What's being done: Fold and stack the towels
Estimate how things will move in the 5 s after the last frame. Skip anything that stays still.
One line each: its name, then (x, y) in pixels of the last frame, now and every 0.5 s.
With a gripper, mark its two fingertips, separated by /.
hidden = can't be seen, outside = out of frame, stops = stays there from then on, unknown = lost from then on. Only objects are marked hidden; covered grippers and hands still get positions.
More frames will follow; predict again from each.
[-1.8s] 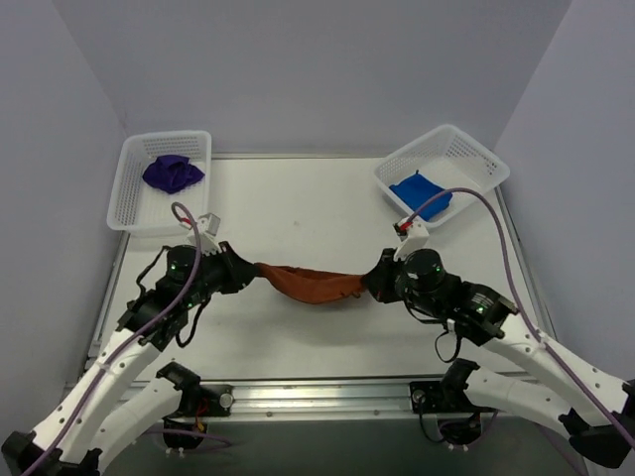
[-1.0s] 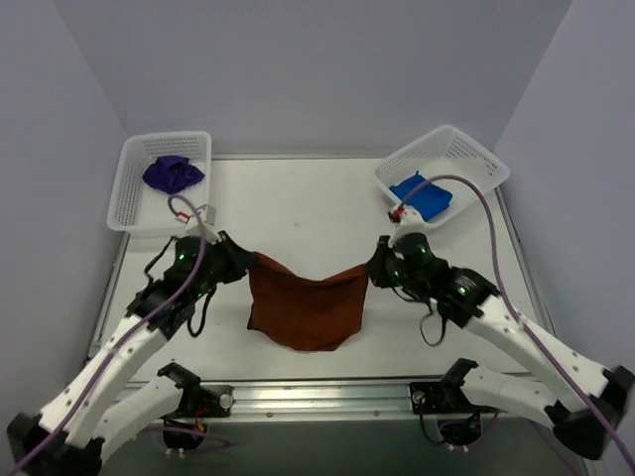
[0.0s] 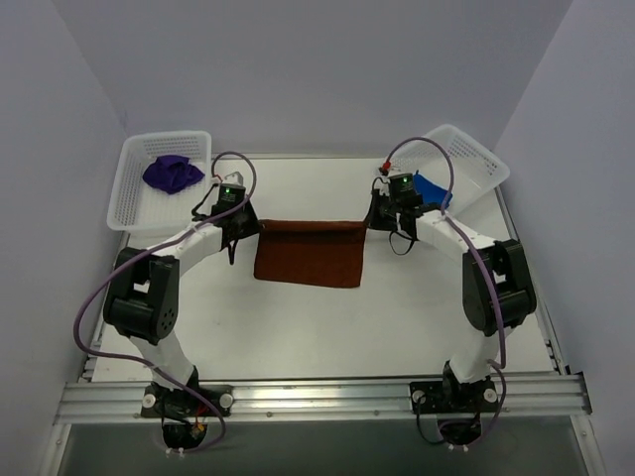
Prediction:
brown towel: (311, 253) (309, 258) (308, 261) (309, 263) (307, 265) (307, 265) (304, 265) (303, 266) (303, 268) (304, 269) (308, 270)
left gripper: (263, 225)/(262, 229) (257, 244)/(256, 248) (253, 260)/(252, 264) (252, 270)/(249, 275) (247, 231)/(260, 266) (259, 225)/(265, 261) (258, 252)/(258, 261) (265, 252)/(264, 259) (272, 251)/(270, 256) (287, 251)/(284, 255) (319, 253)/(316, 257)
right gripper: (364, 223)/(365, 227) (362, 247)/(362, 252) (361, 265)/(360, 271) (363, 274)/(361, 282) (358, 247)/(352, 285) (360, 239)/(353, 278) (359, 239)/(356, 279) (352, 247)/(350, 275) (345, 256)/(344, 271) (339, 263)/(339, 269) (339, 263)/(339, 269)

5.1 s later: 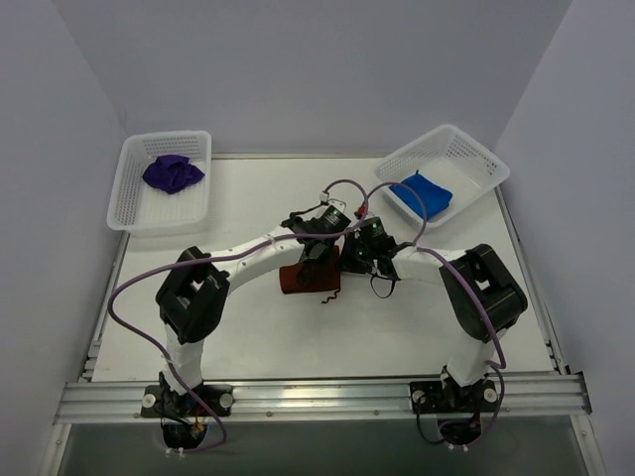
brown towel: (310, 270) (313, 269) (313, 269) (313, 269) (312, 266) (310, 260) (309, 253) (307, 249) (306, 246) stops
left gripper: (328, 254)/(325, 258) (335, 258)/(332, 262) (338, 257)/(334, 262) (338, 247)/(333, 261) (311, 220)/(308, 260) (273, 232)/(273, 267) (236, 243)/(238, 274) stops
right gripper: (339, 263)/(339, 269) (339, 263)/(339, 269) (342, 258)/(341, 269) (348, 248)/(344, 272) (351, 235)/(342, 274) (335, 231)/(329, 269) (320, 227)/(317, 264) (318, 217)/(317, 253) (316, 206)/(317, 242) (316, 213)/(319, 240) (318, 225)/(320, 242)

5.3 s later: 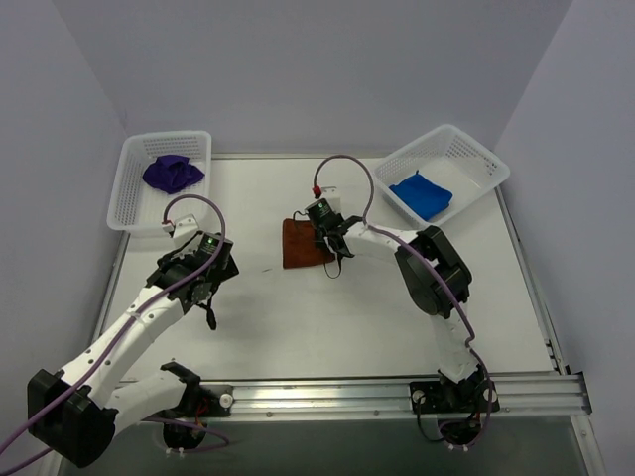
brown towel: (309, 243) (342, 223) (372, 206) (389, 202) (397, 198) (405, 194) (410, 194) (415, 195) (418, 195) stops
left gripper: (232, 242)/(238, 274) (229, 231)/(235, 264) (224, 220)/(231, 254) (218, 207)/(227, 243) (211, 203)/(222, 238) (206, 197)/(220, 232) (203, 188)/(217, 221) (199, 179)/(214, 209) (188, 161)/(205, 190) (164, 129)/(182, 159) (165, 155)/(171, 166)
right gripper: (319, 234)/(321, 243) (344, 223)/(347, 229) (369, 208)/(372, 213) (386, 195)/(389, 200) (398, 185)/(401, 190) (401, 182)/(404, 187) (399, 173)/(408, 186) (397, 161)/(413, 184) (401, 149)/(433, 171) (418, 138)/(479, 138) (417, 143)/(478, 144)

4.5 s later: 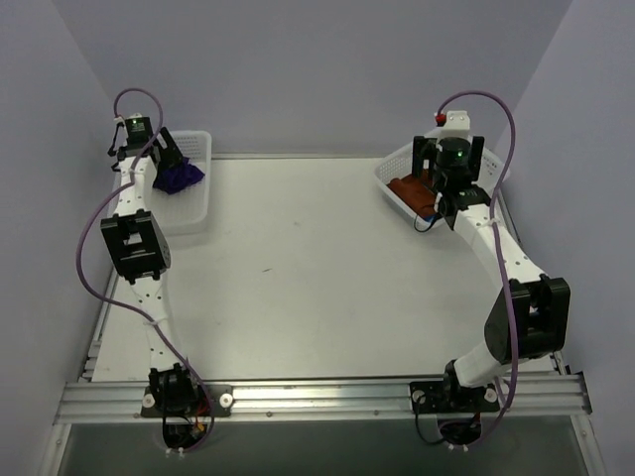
purple towel: (173, 174) (175, 174) (172, 169) (240, 162) (277, 223) (295, 287) (295, 287) (295, 286) (295, 283) stops
left gripper: (164, 129)/(182, 159) (165, 155)/(171, 166) (161, 150)/(164, 155) (216, 144)/(213, 152) (235, 198)/(242, 223) (247, 262)/(260, 303) (264, 273)/(271, 315) (267, 266)/(274, 307) (254, 248)/(266, 286) (267, 266)/(276, 302) (286, 287)/(289, 320)
right gripper: (418, 138)/(479, 138) (417, 143)/(478, 144) (427, 150)/(492, 156) (430, 214)/(463, 227) (403, 239)/(413, 267) (358, 254)/(358, 295) (324, 269)/(329, 299) (326, 286)/(329, 294) (344, 297)/(347, 303) (348, 302)/(350, 307) (346, 302)/(348, 307)

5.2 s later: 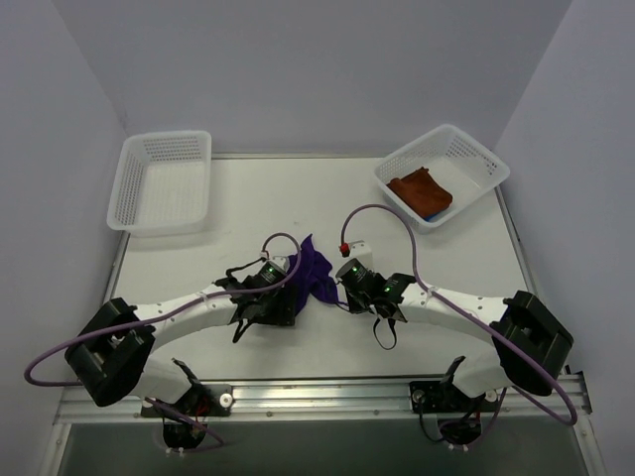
purple towel: (300, 280) (300, 279) (302, 279) (302, 279) (306, 281) (320, 294) (325, 287) (329, 266) (330, 274) (321, 279) (312, 273)
left gripper: (292, 292)/(292, 323) (291, 299)/(288, 323) (296, 301)/(292, 319) (298, 307)/(295, 324) (295, 308)/(293, 314) (286, 291)/(284, 297) (276, 272)/(274, 278) (273, 253)/(271, 259) (284, 251)/(282, 256) (281, 238)/(278, 242) (278, 227)/(275, 232)
right gripper: (346, 302)/(348, 307) (346, 302)/(348, 307) (346, 302)/(348, 307) (346, 302)/(348, 307) (348, 297)/(350, 302) (362, 267)/(363, 273) (386, 240)/(387, 246) (407, 229)/(408, 235) (416, 229)/(417, 236) (393, 224)/(396, 231) (376, 215)/(382, 224)

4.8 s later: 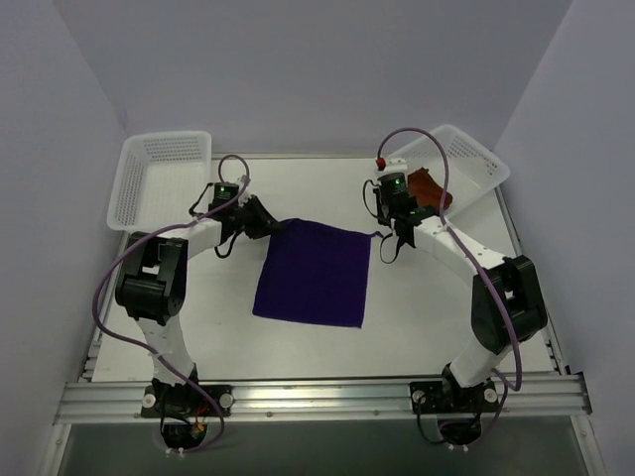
purple towel: (315, 274) (307, 271) (307, 271) (307, 271) (307, 271) (308, 267) (309, 274) (309, 285) (306, 288) stops
left gripper: (282, 225)/(279, 230) (272, 231)/(269, 236) (269, 232)/(266, 237) (269, 232)/(266, 237) (270, 232)/(267, 237) (269, 231)/(266, 235) (264, 255)/(261, 259) (260, 285)/(257, 290) (256, 291)/(253, 296) (252, 290)/(253, 305) (241, 273)/(252, 312)
right gripper: (378, 217)/(384, 225) (370, 213)/(376, 222) (351, 219)/(358, 230) (348, 221)/(356, 231) (350, 222)/(355, 229) (355, 217)/(358, 222) (359, 234)/(361, 239) (361, 261)/(362, 266) (360, 271)/(361, 276) (359, 283)/(360, 290) (357, 294)/(358, 307)

